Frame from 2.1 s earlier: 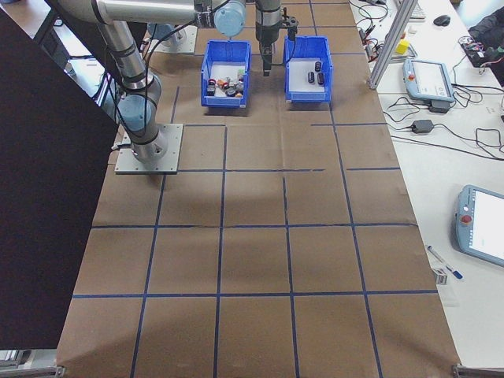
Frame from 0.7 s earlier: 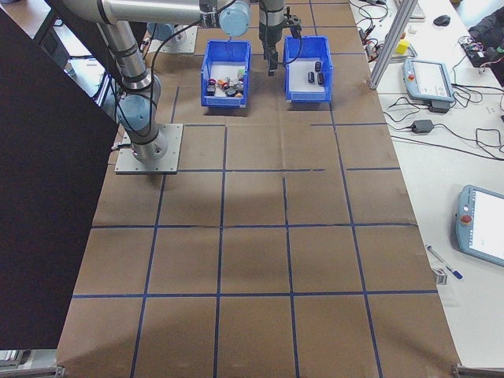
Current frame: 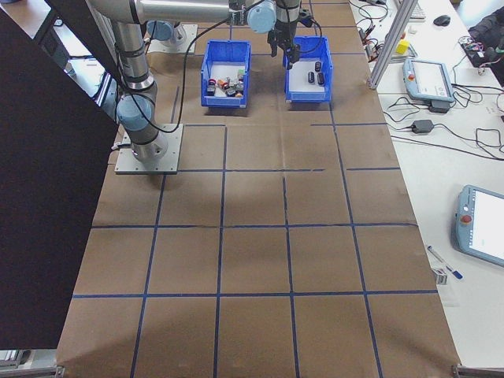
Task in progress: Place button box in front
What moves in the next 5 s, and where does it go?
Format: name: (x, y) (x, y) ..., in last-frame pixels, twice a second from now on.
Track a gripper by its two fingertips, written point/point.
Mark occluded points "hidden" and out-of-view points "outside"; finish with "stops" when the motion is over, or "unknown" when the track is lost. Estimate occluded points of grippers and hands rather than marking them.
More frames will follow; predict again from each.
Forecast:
blue bin with colored buttons: (226, 74) (226, 74) (226, 74) (226, 74) (226, 74) (227, 73) (229, 72) (231, 71) (250, 69) (280, 66) (310, 63)
blue bin with dark cylinders: (308, 70) (308, 70) (308, 70) (308, 70) (308, 70) (313, 72) (324, 75) (335, 79) (332, 88) (318, 102) (305, 116)
right gripper: (289, 68)/(274, 57) (294, 59)/(276, 53) (299, 50)/(278, 49) (299, 51)/(279, 52) (297, 57)/(280, 58) (299, 62)/(285, 63) (306, 65)/(297, 65) (313, 68)/(308, 68) (308, 77)/(305, 77) (294, 90)/(291, 90) (280, 103)/(276, 103)
left gripper: outside outside (199, 36)/(220, 38) (199, 44)/(220, 45) (200, 54)/(219, 55) (202, 60)/(218, 61) (206, 60)/(217, 61) (209, 61)/(215, 61) (228, 59)/(232, 59) (259, 56)/(262, 56) (289, 54)/(292, 54)

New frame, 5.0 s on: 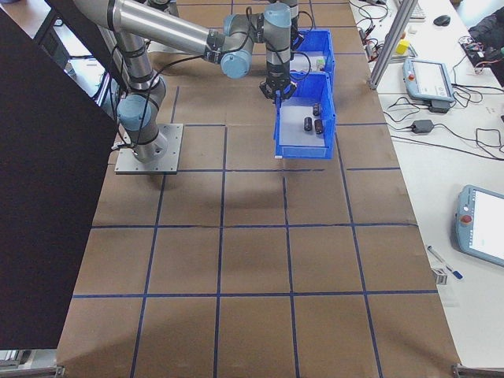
blue bin with colored buttons: (310, 63) (313, 68) (314, 72) stops
blue bin with dark cylinders: (305, 116) (300, 119) (296, 122) (294, 122) (293, 122) (284, 122) (273, 123) (262, 121) (255, 113) (253, 98) (250, 83)
right gripper: (280, 103)/(276, 103) (274, 107)/(271, 107) (270, 110)/(266, 110) (268, 111)/(265, 111) (266, 111)/(263, 111) (258, 111)/(254, 111) (247, 112)/(243, 112) (237, 110)/(234, 110) (232, 103)/(229, 103) (230, 88)/(227, 88) (228, 74)/(225, 74)
left gripper: (289, 54)/(292, 54) (291, 58)/(294, 58) (292, 62)/(295, 62) (291, 63)/(294, 63) (289, 64)/(293, 64) (283, 54)/(292, 55) (275, 41)/(291, 42) (271, 33)/(291, 35) outside outside outside

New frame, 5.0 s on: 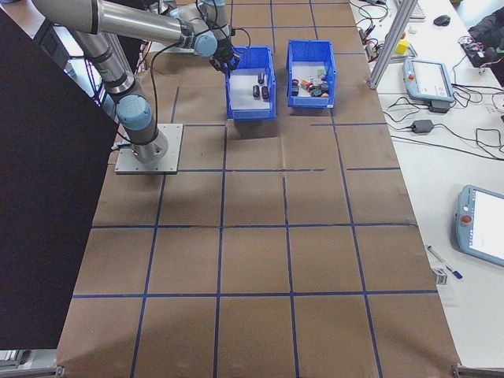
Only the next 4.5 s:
right gripper: (228, 74)/(225, 74) (228, 73)/(225, 73) (233, 71)/(221, 71) (239, 70)/(219, 69) (249, 72)/(232, 68) (259, 75)/(245, 67) (266, 77)/(255, 66) (268, 77)/(261, 64) (269, 77)/(266, 63) (269, 76)/(269, 62)

